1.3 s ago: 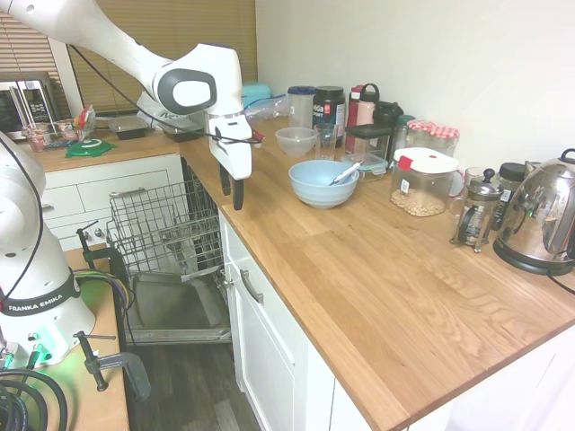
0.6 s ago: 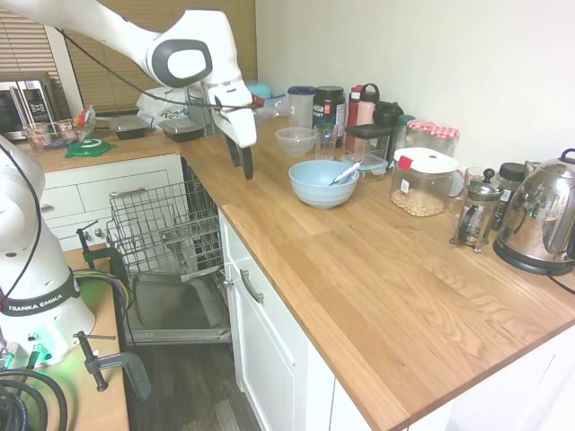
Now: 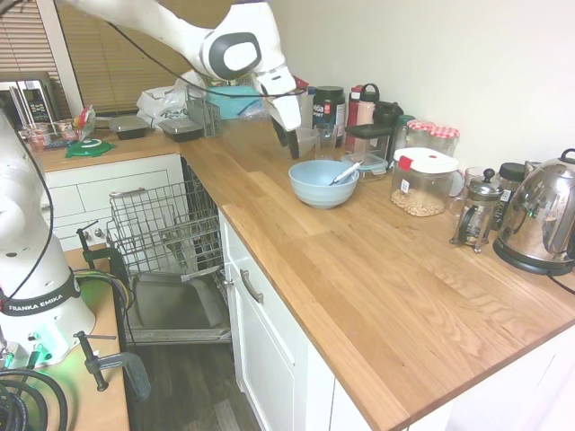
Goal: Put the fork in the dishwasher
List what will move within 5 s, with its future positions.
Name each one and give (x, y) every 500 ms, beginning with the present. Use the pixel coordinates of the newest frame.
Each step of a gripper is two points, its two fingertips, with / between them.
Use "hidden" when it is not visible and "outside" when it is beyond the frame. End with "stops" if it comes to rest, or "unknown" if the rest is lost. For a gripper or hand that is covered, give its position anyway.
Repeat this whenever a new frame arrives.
silver metal fork: (343, 176) (343, 176) (343, 176) (343, 176) (344, 173) (346, 168) (323, 163) (264, 157) (205, 151) (172, 158) (170, 180)
gripper: (295, 156)/(285, 144) (329, 169)/(320, 156) (340, 180)/(332, 166) (342, 189)/(336, 177) (345, 187)/(341, 181) (345, 180)/(344, 180) (343, 153)/(343, 152) (276, 98)/(275, 98) (199, 115)/(199, 115) (175, 152)/(175, 152) (178, 186)/(178, 187)

